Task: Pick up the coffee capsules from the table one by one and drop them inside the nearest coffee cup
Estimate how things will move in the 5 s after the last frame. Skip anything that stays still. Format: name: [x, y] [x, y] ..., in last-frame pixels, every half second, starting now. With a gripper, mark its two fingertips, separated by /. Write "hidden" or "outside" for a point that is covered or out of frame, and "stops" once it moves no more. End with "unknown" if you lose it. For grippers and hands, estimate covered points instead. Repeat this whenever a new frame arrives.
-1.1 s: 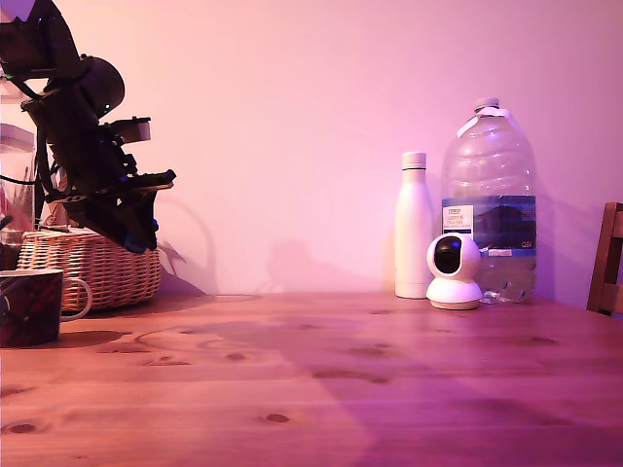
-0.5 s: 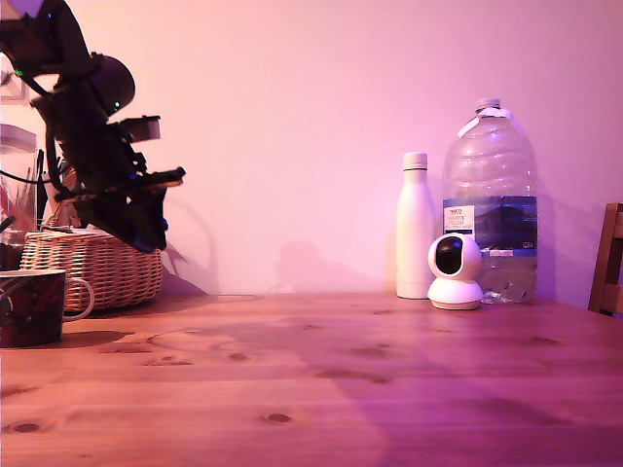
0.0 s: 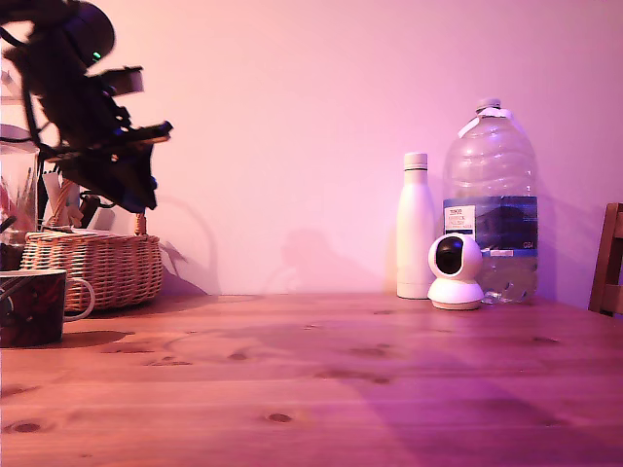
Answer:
blue coffee capsule: [137, 202] [73, 203] [34, 203] hidden [5, 216] [13, 229] [13, 256] hidden hidden hidden hidden
gripper: [137, 209]/[153, 207] [90, 208]/[108, 205] outside/[23, 208] outside/[9, 204] outside/[22, 214] [8, 231]/[29, 229] [5, 264]/[26, 262] [4, 264]/[26, 262] outside/[50, 255] [0, 253]/[42, 252] [21, 177]/[22, 176]

